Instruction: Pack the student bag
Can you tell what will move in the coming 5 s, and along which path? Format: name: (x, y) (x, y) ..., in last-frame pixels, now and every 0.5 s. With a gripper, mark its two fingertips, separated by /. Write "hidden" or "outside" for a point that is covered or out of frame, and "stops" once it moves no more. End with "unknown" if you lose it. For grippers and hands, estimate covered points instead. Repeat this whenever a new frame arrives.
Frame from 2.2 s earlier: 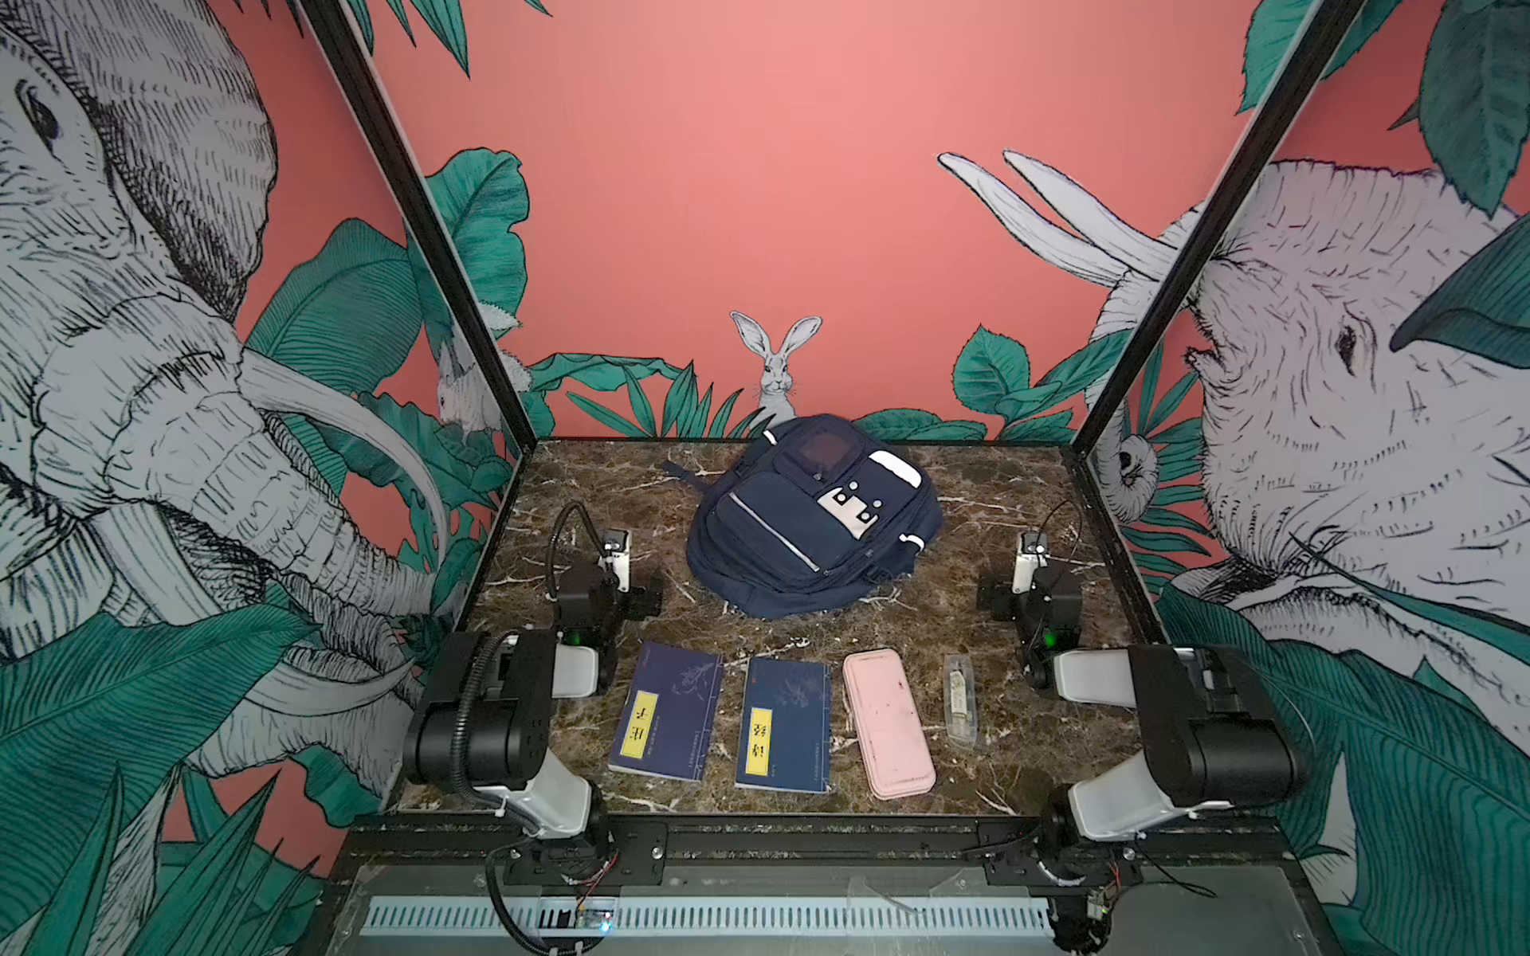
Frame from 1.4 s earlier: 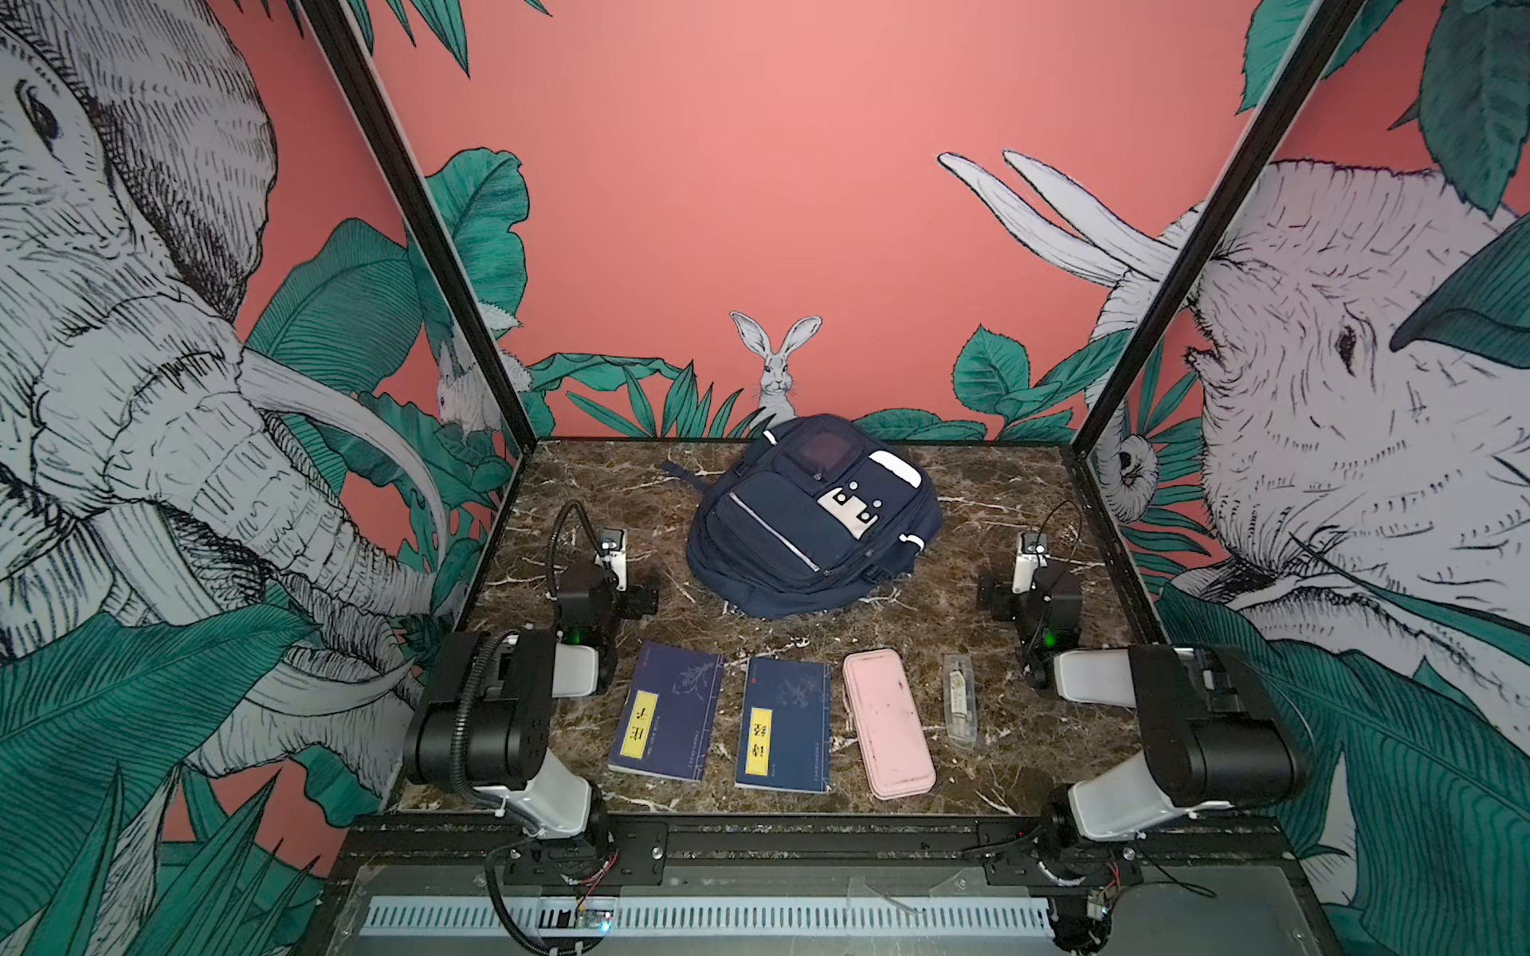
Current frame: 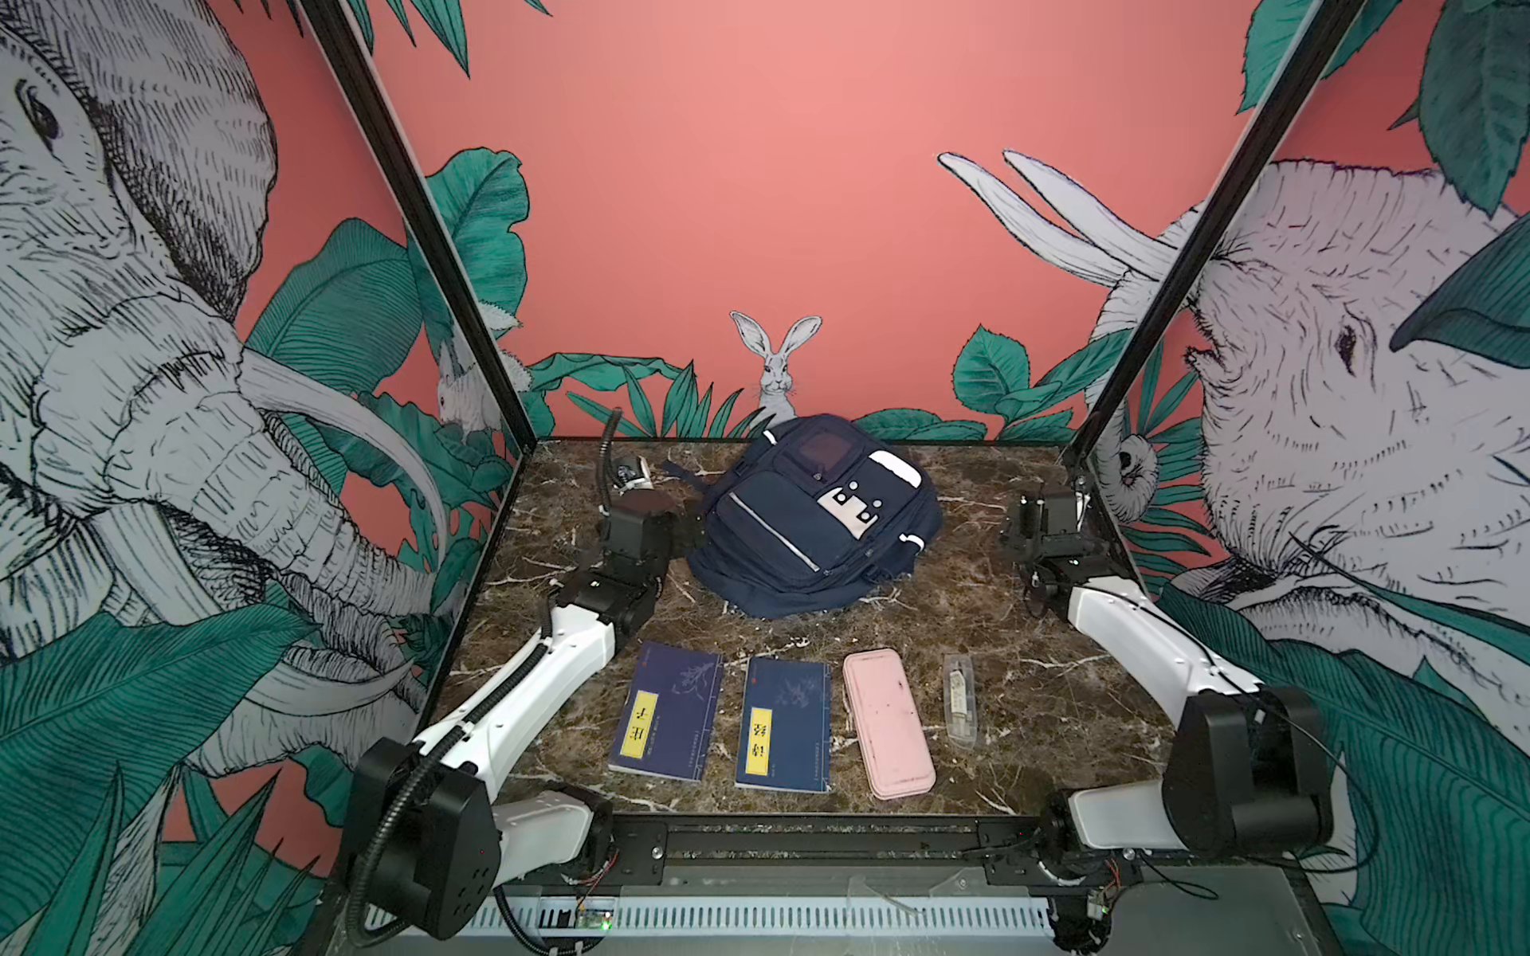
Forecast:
left gripper: (641, 497)/(677, 502) (728, 540)/(750, 553) (798, 576)/(807, 595) (810, 587)/(813, 603) (801, 589)/(806, 598) (792, 581)/(796, 588) (786, 565)/(791, 572) (783, 544)/(787, 551) (782, 529)/(787, 536) (782, 518)/(787, 525) (781, 510)/(785, 517)
right gripper: (1021, 509)/(1054, 509) (968, 550)/(980, 561) (929, 581)/(924, 600) (927, 579)/(923, 598) (927, 576)/(923, 595) (923, 577)/(918, 596) (910, 578)/(905, 597) (900, 574)/(895, 593) (890, 568)/(885, 586) (879, 563)/(874, 580) (871, 559)/(868, 575)

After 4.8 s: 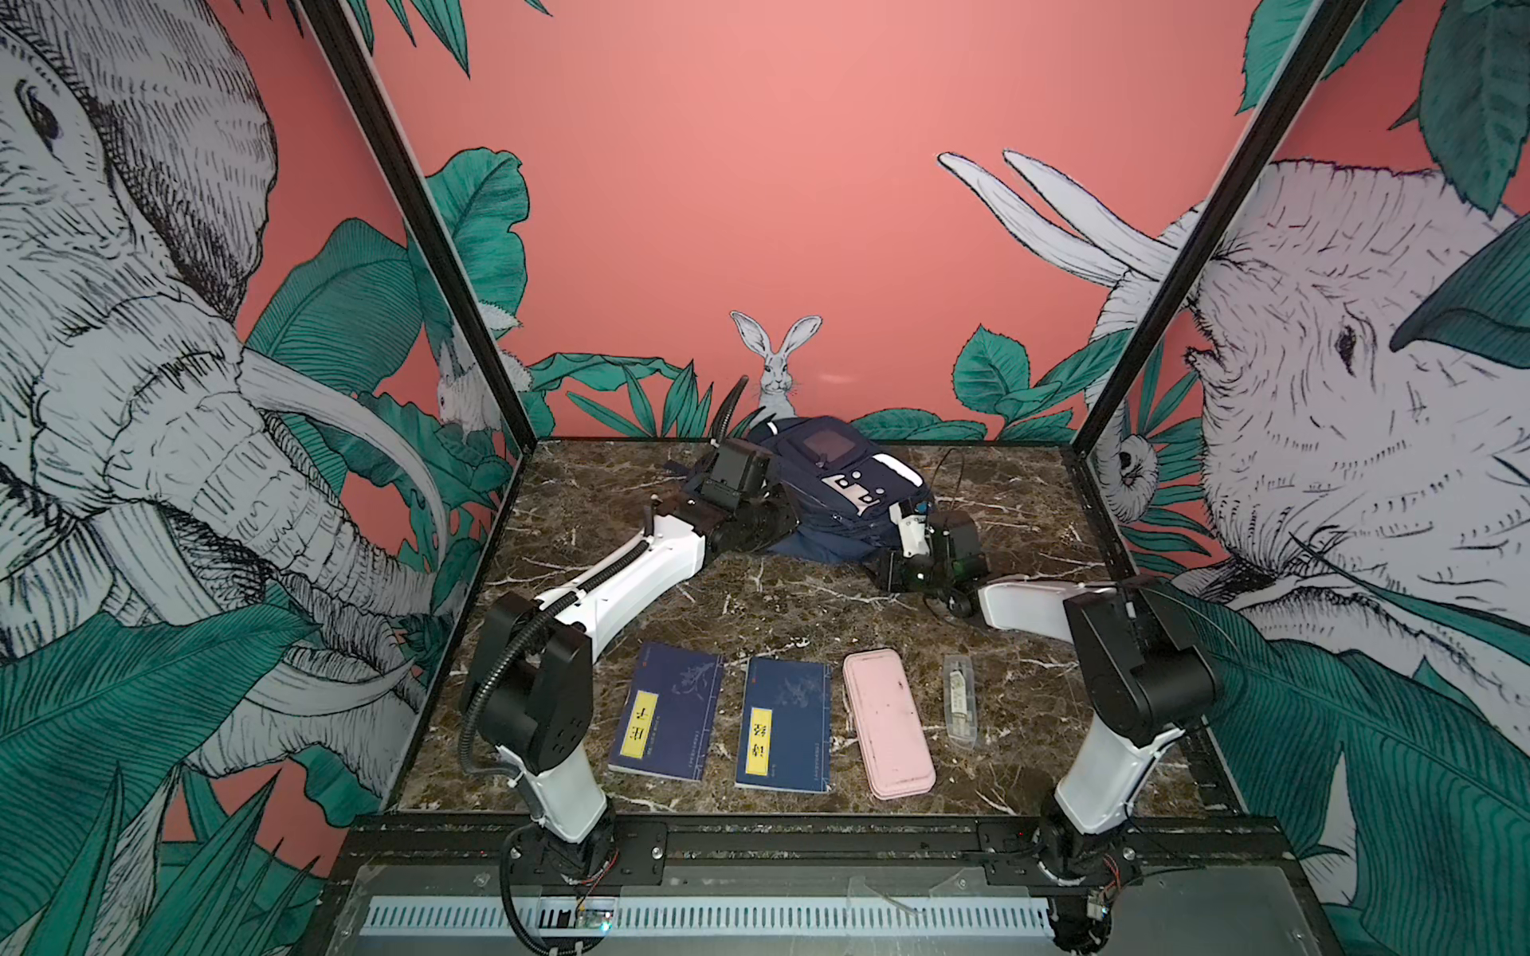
navy blue backpack: (813, 490) (813, 490) (813, 490) (815, 493) (815, 498) (817, 506) (825, 515) stops
left gripper: (782, 511)/(787, 519) (778, 509)/(783, 516) (774, 507)/(779, 514) (774, 508)/(778, 515) (769, 516)/(774, 523) (756, 521)/(761, 528) (759, 532)/(764, 539) (767, 540)/(772, 547) (767, 531)/(772, 538) (770, 523)/(774, 531) (767, 504)/(772, 511)
right gripper: (873, 559)/(868, 576) (871, 560)/(868, 573) (868, 567)/(865, 574) (843, 577)/(840, 585) (813, 573)/(810, 580) (822, 579)/(819, 586) (847, 593)/(845, 600) (839, 605)/(837, 612) (813, 609)/(810, 617) (779, 590)/(777, 597) (787, 586)/(784, 593)

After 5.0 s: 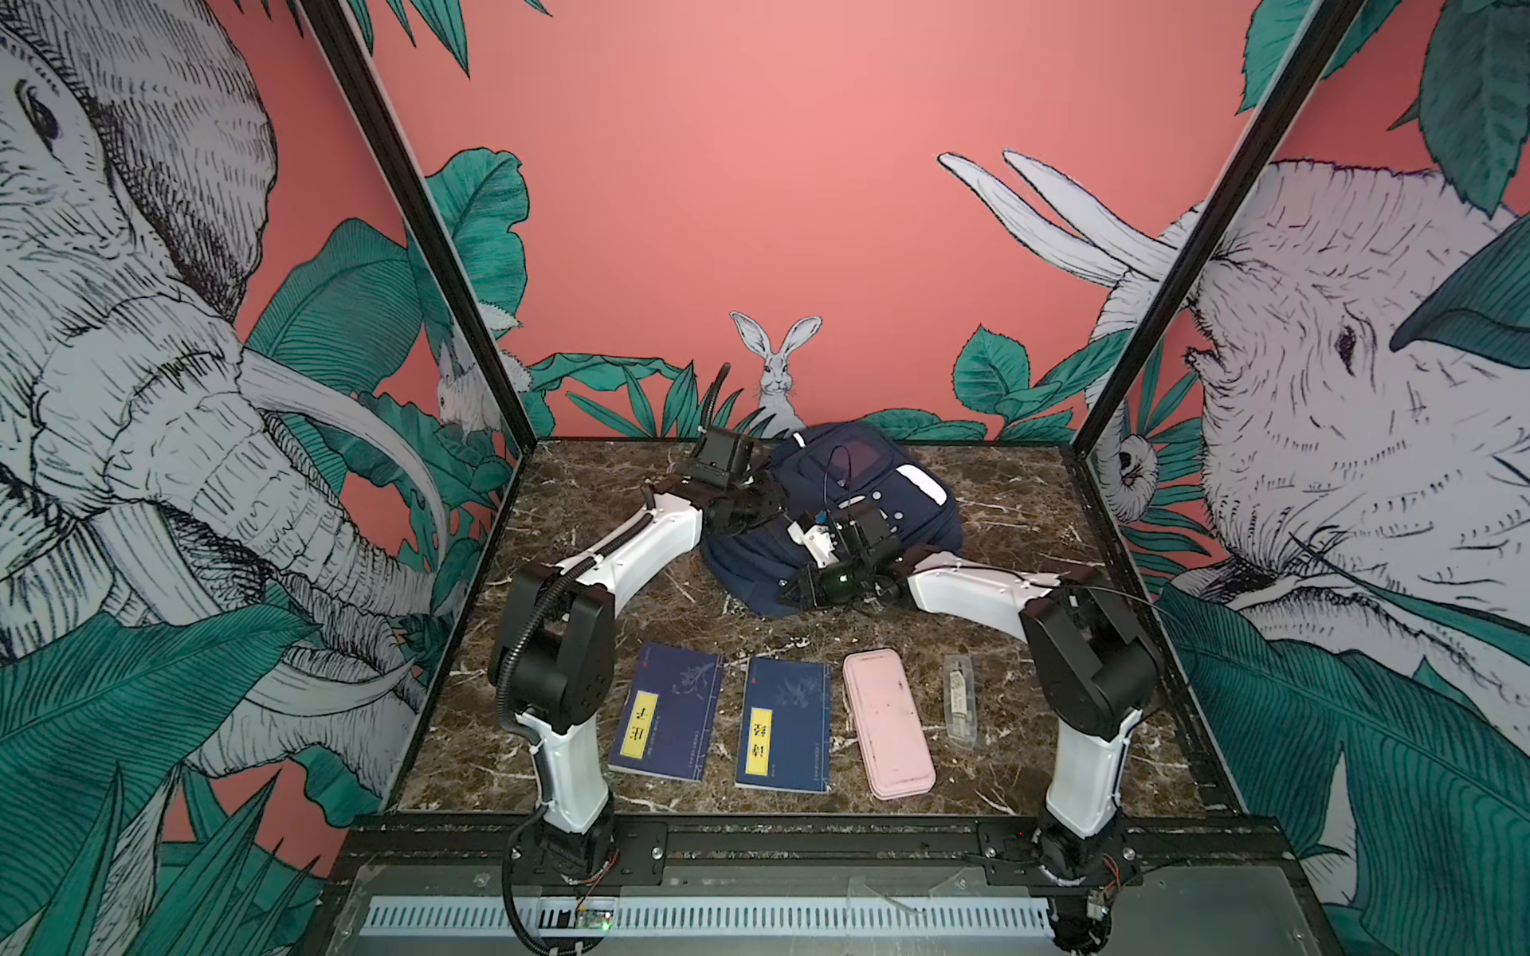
navy blue backpack: (832, 519) (844, 526) (844, 528) (824, 527) (808, 527) (800, 531) (807, 531) (813, 531) stops
left gripper: (767, 504)/(772, 511) (758, 480)/(772, 483) (758, 497)/(774, 497) (734, 503)/(745, 508) (713, 504)/(721, 511) (703, 494)/(712, 502) (717, 465)/(724, 478) (730, 477)/(741, 485) (743, 500)/(759, 499) stops
right gripper: (787, 586)/(784, 593) (818, 600)/(815, 607) (822, 605)/(820, 612) (822, 605)/(820, 612) (805, 606)/(803, 613) (775, 609)/(775, 617) (801, 609)/(801, 617) (817, 612)/(817, 619) (831, 616)/(831, 623) stops

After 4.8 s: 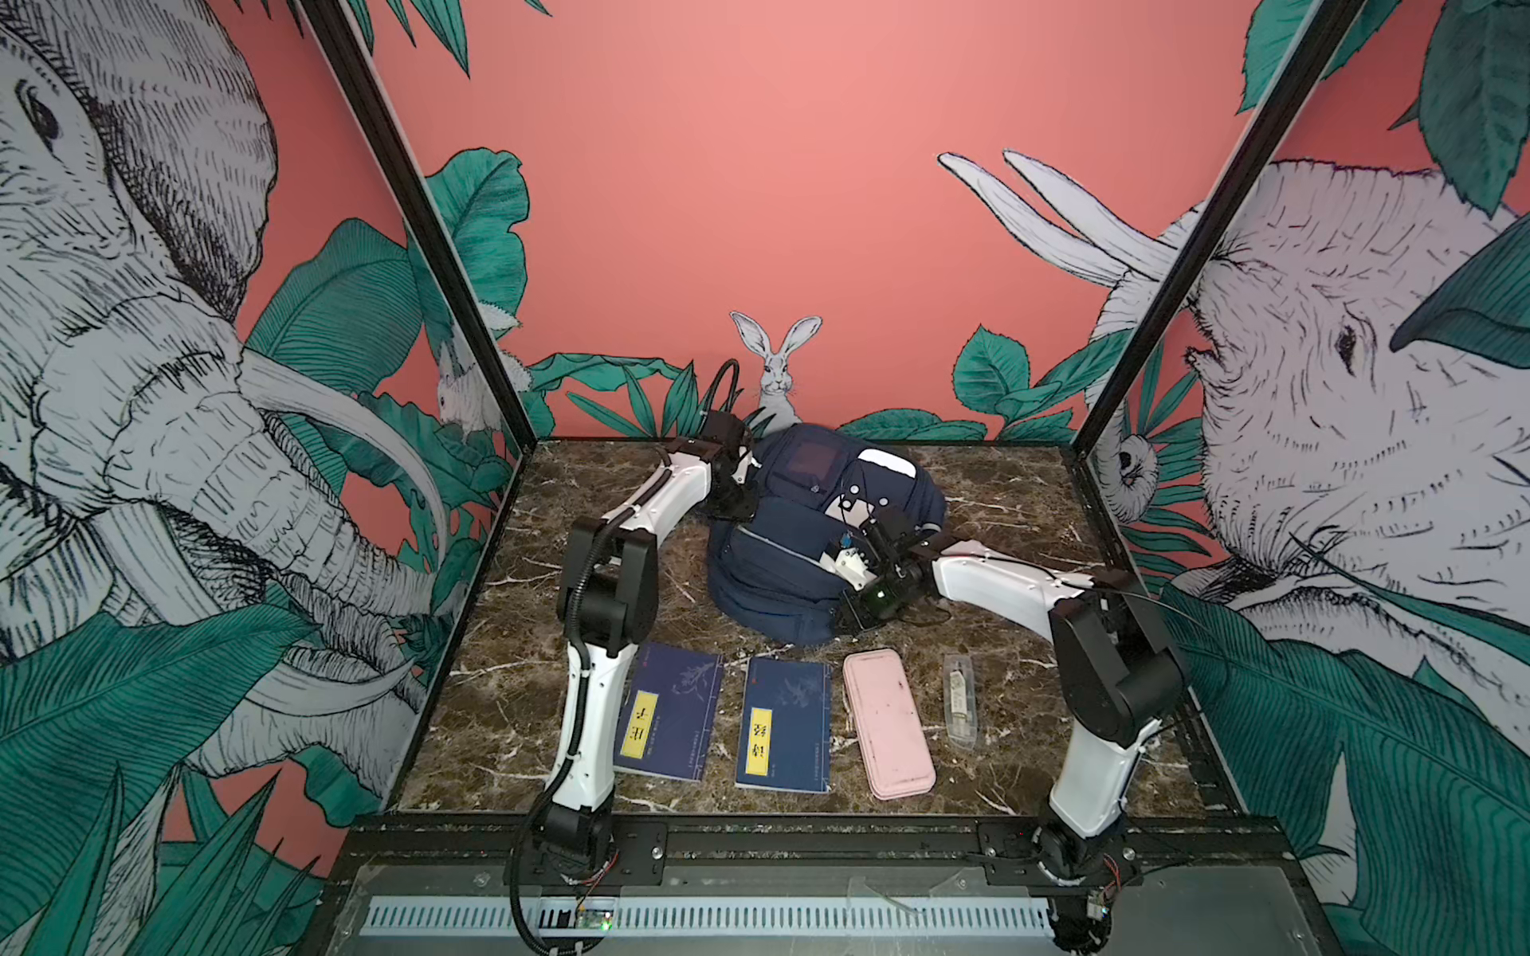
navy blue backpack: (820, 531) (821, 531) (825, 530) (828, 529) (821, 528) (807, 528) (785, 525) (777, 523) (780, 524) (789, 526) (798, 528)
left gripper: (739, 509)/(753, 507) (744, 512)/(758, 510) (746, 514)/(755, 515) (744, 514)/(750, 519) (735, 514)/(739, 521) (721, 515)/(726, 522) (707, 529)/(712, 536) (701, 535)/(706, 542) (709, 530)/(713, 537) (724, 525)/(728, 532) (738, 520)/(743, 527)
right gripper: (834, 617)/(834, 624) (834, 617)/(834, 624) (833, 617)/(833, 624) (820, 617)/(820, 624) (789, 613)/(789, 620) (755, 607)/(755, 614) (778, 605)/(778, 613) (767, 614)/(767, 621) (760, 612)/(760, 619) (791, 610)/(791, 617) (822, 608)/(822, 615)

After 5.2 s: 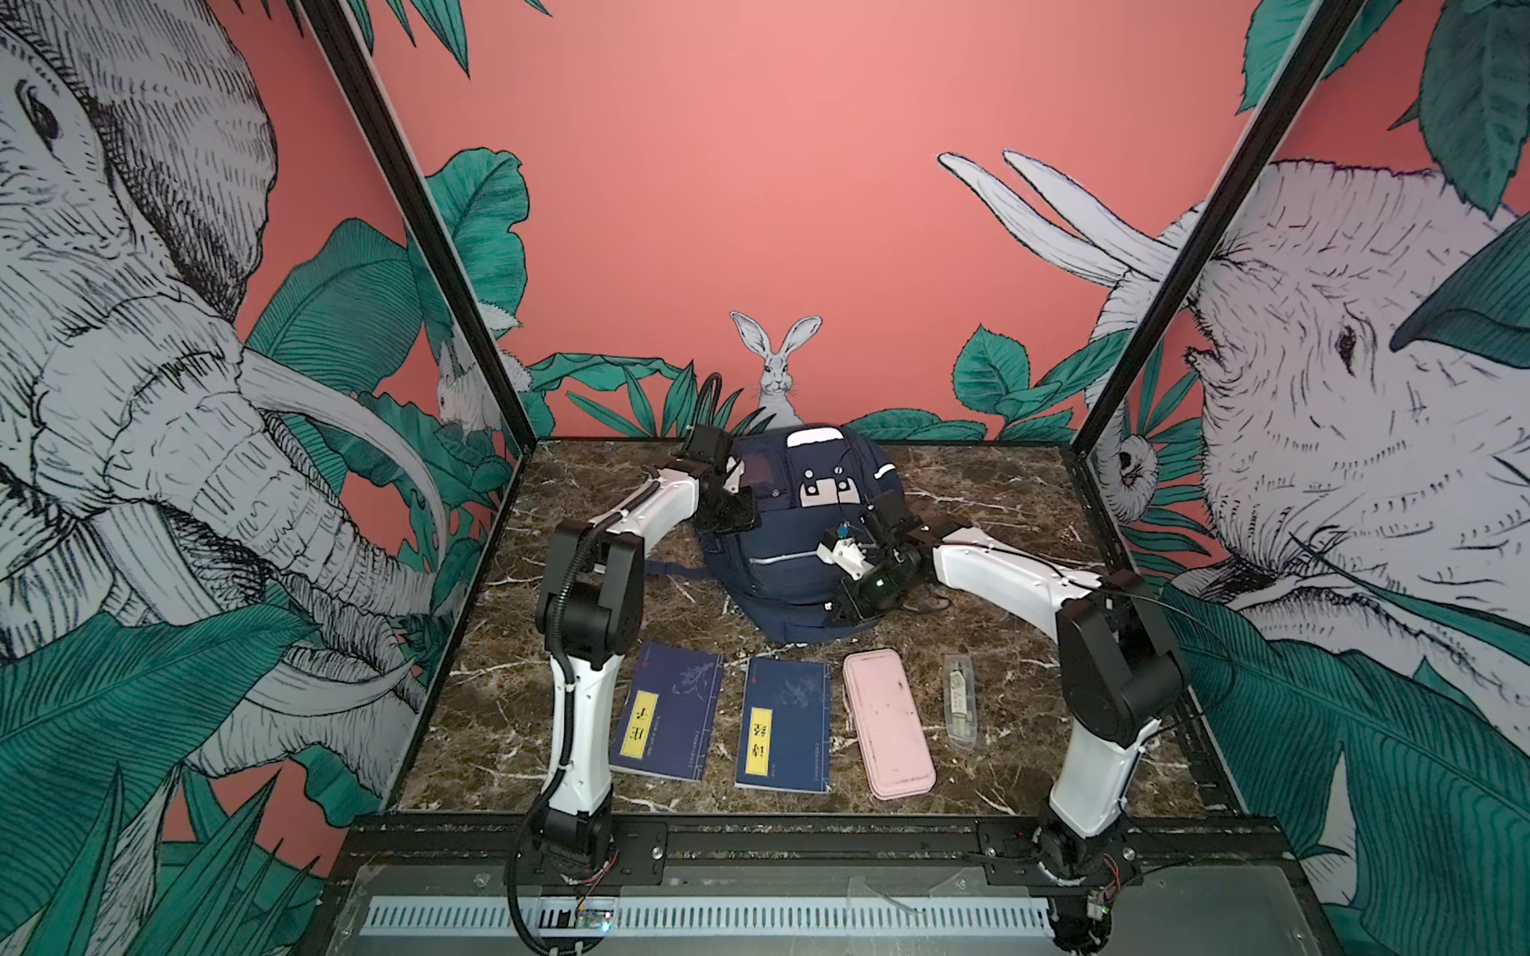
right gripper: (832, 607)/(832, 614) (828, 612)/(828, 620) (802, 621)/(802, 628) (777, 619)/(777, 626) (799, 626)/(799, 633) (822, 609)/(822, 617) (787, 613)/(787, 620) (767, 609)/(767, 616) (788, 608)/(788, 615) stops

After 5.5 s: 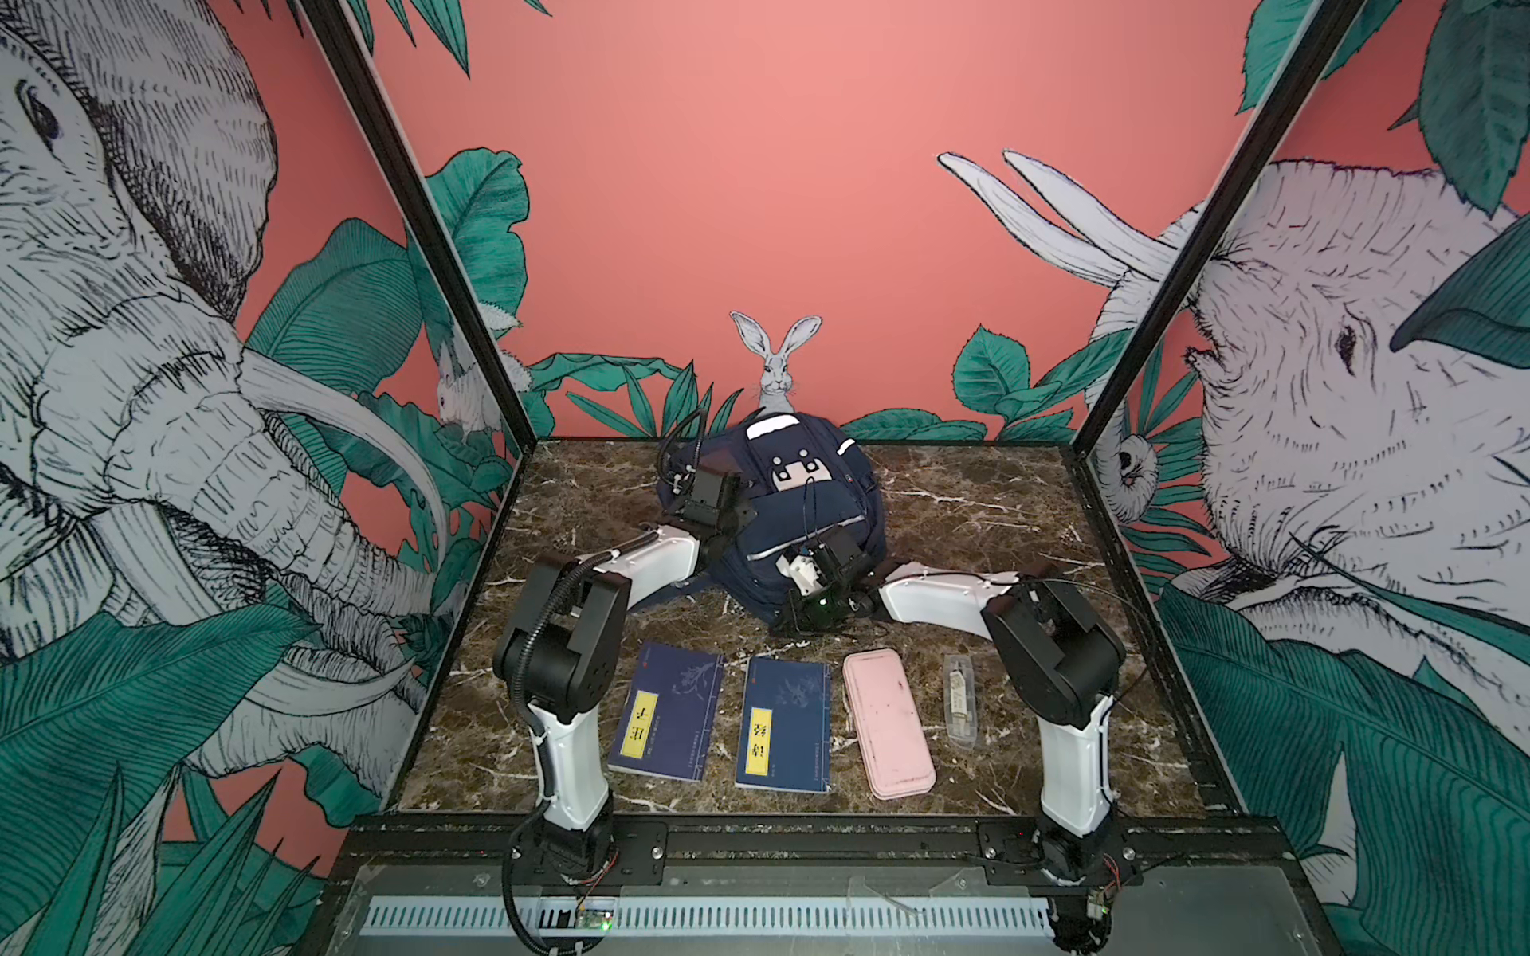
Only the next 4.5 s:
left gripper: (736, 521)/(743, 531) (712, 516)/(729, 526) (691, 554)/(708, 569) (725, 582)/(741, 595) (759, 610)/(774, 622) (788, 623)/(804, 631) (800, 621)/(819, 624) stops
right gripper: (774, 619)/(774, 626) (774, 619)/(774, 626) (774, 624)/(777, 633) (798, 606)/(801, 618) (822, 589)/(825, 602) (837, 577)/(839, 592) stops

